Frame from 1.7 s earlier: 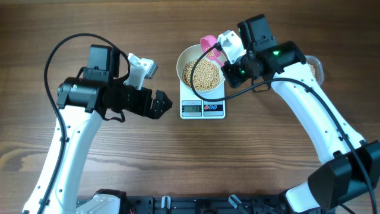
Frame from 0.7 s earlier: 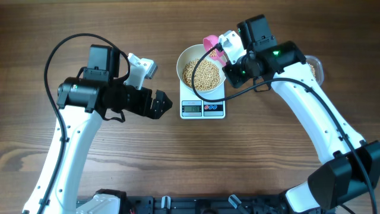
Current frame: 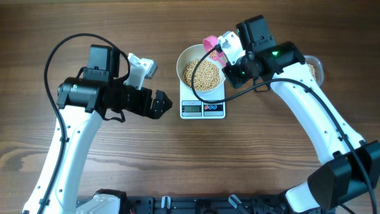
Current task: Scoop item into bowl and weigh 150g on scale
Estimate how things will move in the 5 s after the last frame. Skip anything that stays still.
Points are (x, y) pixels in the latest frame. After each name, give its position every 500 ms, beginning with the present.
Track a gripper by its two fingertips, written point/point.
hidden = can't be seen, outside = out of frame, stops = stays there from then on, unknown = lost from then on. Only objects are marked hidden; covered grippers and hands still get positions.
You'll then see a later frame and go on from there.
pink measuring scoop: (214, 51) (214, 51) (213, 51) (213, 50) (213, 48) (231, 35) (255, 24) (260, 21) (266, 18) (237, 37) (217, 45)
robot's right gripper: (229, 71)/(229, 70) (230, 70)/(230, 70) (227, 71)/(227, 71) (226, 71)/(226, 71) (224, 69)/(225, 69) (241, 57)/(242, 57) (262, 49)/(262, 49) (264, 48)/(264, 48) (268, 41)/(268, 41) (247, 61)/(247, 61) (227, 67)/(228, 67)

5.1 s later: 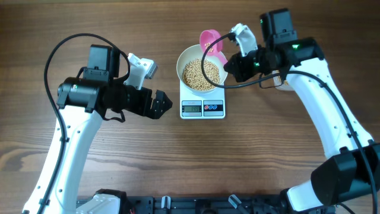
pink measuring scoop: (214, 46) (214, 48) (215, 50) (213, 52) (210, 54) (210, 54) (216, 51) (232, 38) (236, 35) (252, 36) (272, 38)
robot's right gripper: (226, 67)/(226, 67) (226, 70)/(226, 70) (227, 70)/(227, 70) (230, 71)/(230, 71) (224, 74)/(225, 74) (225, 74)/(225, 74) (229, 71)/(229, 71) (242, 60)/(242, 60) (247, 57)/(248, 57) (238, 59)/(238, 58) (266, 55)/(266, 55)

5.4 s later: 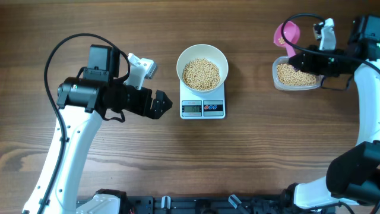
pink measuring scoop: (288, 39) (295, 43) (302, 48) (305, 52) (305, 57) (305, 62) (302, 62) (306, 52) (303, 40) (280, 70) (273, 85)
robot's right gripper: (290, 61)/(290, 61) (292, 62)/(292, 62) (300, 66)/(300, 66) (314, 82)/(314, 82) (317, 83)/(317, 83) (316, 82)/(317, 82) (310, 82)/(310, 82) (304, 75)/(304, 75) (304, 66)/(304, 66) (281, 93)/(281, 93) (273, 116)/(273, 116)

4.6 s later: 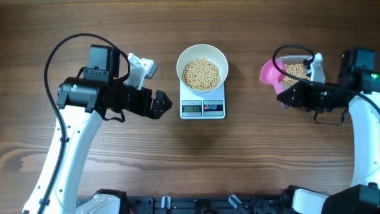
pink measuring scoop: (275, 78) (273, 87) (270, 96) (268, 106) (266, 109) (264, 113) (262, 115) stops
robot's right gripper: (278, 97)/(279, 98) (272, 120)/(272, 120) (269, 125)/(270, 125) (269, 121)/(269, 121) (266, 123)/(270, 125) (262, 123)/(273, 132) (273, 94)/(286, 102) (298, 59)/(326, 67) (309, 86)/(342, 102) (308, 85)/(340, 101) (313, 80)/(348, 93)

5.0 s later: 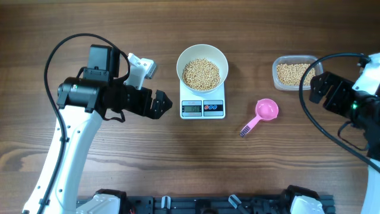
robot's right gripper: (313, 80)/(348, 93) (325, 74)/(367, 83) (297, 95)/(333, 96) (286, 102)/(321, 102) (283, 106)/(317, 106) (280, 108)/(313, 109) stops

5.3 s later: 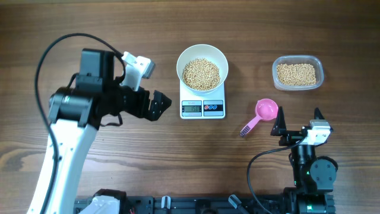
robot's left gripper: (145, 91)/(170, 102) (129, 98)/(160, 119) (119, 109)/(152, 125) (109, 111)/(144, 121) (106, 105)/(142, 114) (103, 106)/(136, 111) (107, 112)/(138, 115) stops

